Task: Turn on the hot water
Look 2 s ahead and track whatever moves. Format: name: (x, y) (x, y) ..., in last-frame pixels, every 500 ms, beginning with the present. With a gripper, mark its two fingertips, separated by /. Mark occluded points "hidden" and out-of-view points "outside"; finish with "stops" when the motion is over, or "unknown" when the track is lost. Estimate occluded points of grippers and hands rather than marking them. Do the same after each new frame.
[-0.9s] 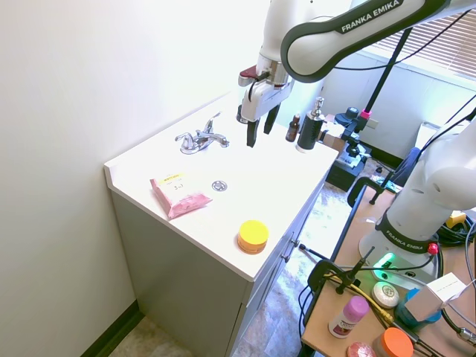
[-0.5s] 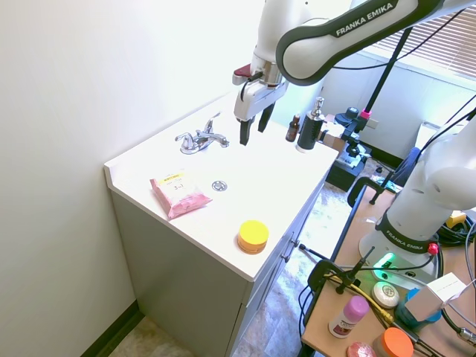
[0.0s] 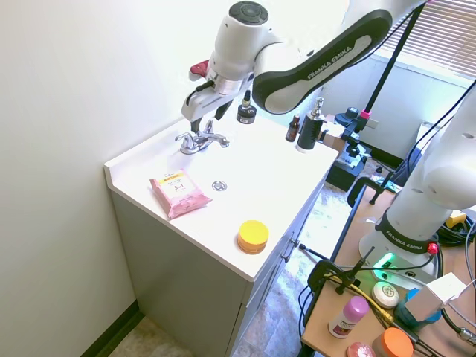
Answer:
robot gripper: (196, 132)/(217, 120) (172, 129)/(195, 117) (174, 133)/(196, 121) (183, 141)/(205, 129) (199, 142)/(220, 128)

